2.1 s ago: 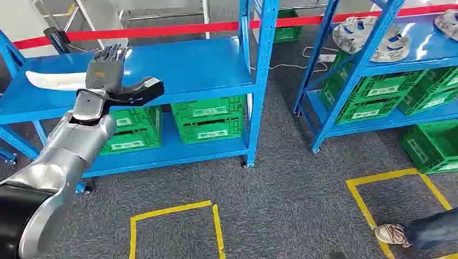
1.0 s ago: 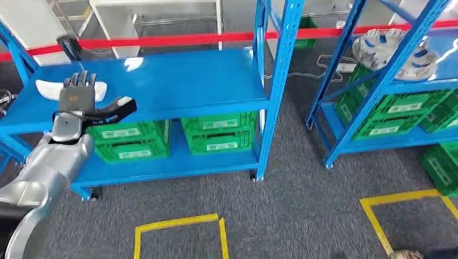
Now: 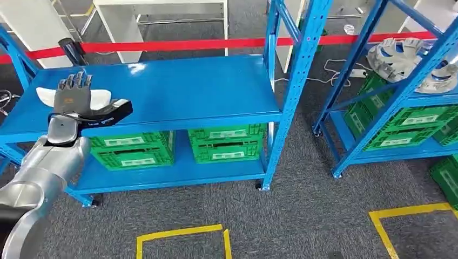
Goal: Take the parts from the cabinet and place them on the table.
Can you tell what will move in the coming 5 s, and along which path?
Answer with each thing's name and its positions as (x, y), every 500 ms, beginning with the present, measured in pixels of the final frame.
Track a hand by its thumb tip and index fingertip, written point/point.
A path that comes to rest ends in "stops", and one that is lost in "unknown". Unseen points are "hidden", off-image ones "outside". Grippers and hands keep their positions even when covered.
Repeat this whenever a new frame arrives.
white curved plastic part: (74, 99) (70, 109) (66, 118) (65, 122) stops
left robot hand: (86, 97)/(90, 75) (78, 100)/(81, 79) (70, 103)/(71, 83) (60, 108)/(59, 89) (51, 121)/(50, 101) (47, 135)/(47, 113) (54, 144)/(56, 122) (69, 145)/(77, 122) (95, 139)/(105, 117) (93, 138)/(102, 117) (92, 137)/(99, 117)

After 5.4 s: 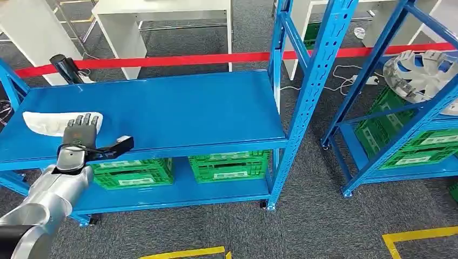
white curved plastic part: (64, 124) (64, 124) (64, 124) (64, 124) (64, 124) (60, 126) (54, 132) (50, 137) stops
left robot hand: (91, 136)/(96, 117) (86, 137)/(90, 117) (82, 137)/(84, 117) (80, 138)/(82, 118) (77, 133)/(77, 113) (74, 127)/(74, 108) (71, 129)/(72, 110) (67, 136)/(69, 118) (61, 142)/(66, 123) (59, 145)/(65, 125) (66, 148)/(72, 135)

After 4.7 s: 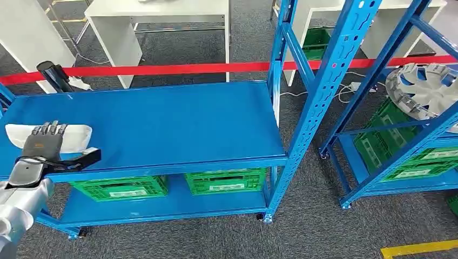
white curved plastic part: (50, 137) (49, 137) (50, 137) (52, 137) (63, 120) (81, 91) (99, 63) (117, 50) (135, 48) (148, 48) (157, 49)
left robot hand: (59, 145)/(65, 125) (70, 151)/(77, 141) (78, 146)/(82, 135) (85, 142)/(88, 128) (96, 125)/(96, 110) (108, 99)/(107, 83) (121, 73)/(117, 56) (137, 62)/(134, 45) (155, 62)/(153, 44) (168, 63)/(168, 44) (175, 64)/(177, 45)

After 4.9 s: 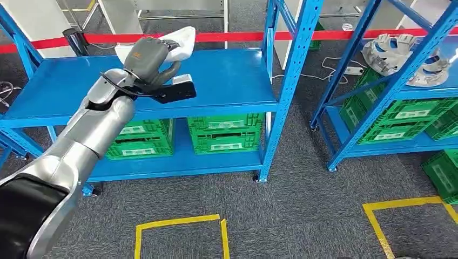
white curved plastic part: (158, 49) (151, 51) (143, 53) (139, 54) (137, 54) (132, 54) (126, 55) (130, 54) (147, 51) (165, 47) (172, 46)
left robot hand: (177, 64)/(178, 45) (170, 65)/(170, 47) (162, 66)/(162, 49) (158, 66)/(157, 49) (154, 65)/(153, 47) (149, 66)/(147, 48) (141, 68)/(140, 51) (144, 68)/(143, 52) (162, 65)/(161, 48) (181, 62)/(180, 45) (188, 61)/(187, 44)

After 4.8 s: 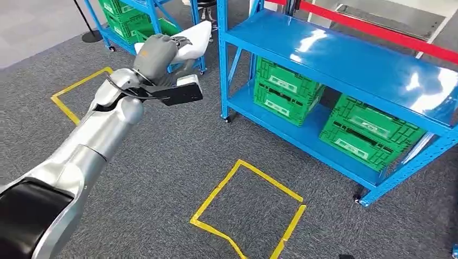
white curved plastic part: (176, 45) (165, 47) (156, 49) (123, 53) (115, 54) (113, 59) (130, 53) (129, 52) (129, 52) (128, 51) (134, 51)
left robot hand: (192, 60)/(191, 43) (182, 62)/(180, 45) (172, 64)/(172, 47) (141, 68)/(140, 52) (134, 67)/(132, 52) (132, 73)/(130, 57) (148, 68)/(146, 50) (147, 66)/(145, 49) (147, 66)/(145, 48) (147, 64)/(145, 47) (152, 63)/(150, 45)

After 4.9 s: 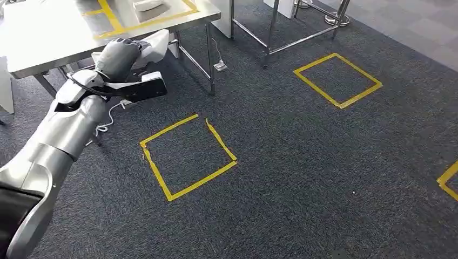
white curved plastic part: (133, 52) (137, 51) (139, 50) (139, 51) (139, 51) (140, 52) (135, 49) (138, 56) (133, 58) (114, 62) (102, 67)
left robot hand: (151, 63)/(150, 45) (155, 63)/(153, 45) (156, 62)/(155, 44) (156, 63)/(155, 45) (156, 63)/(155, 45) (156, 64)/(155, 47) (152, 62)/(151, 44) (154, 66)/(153, 49) (151, 68)/(149, 50) (135, 71)/(132, 53) (124, 74)/(121, 57)

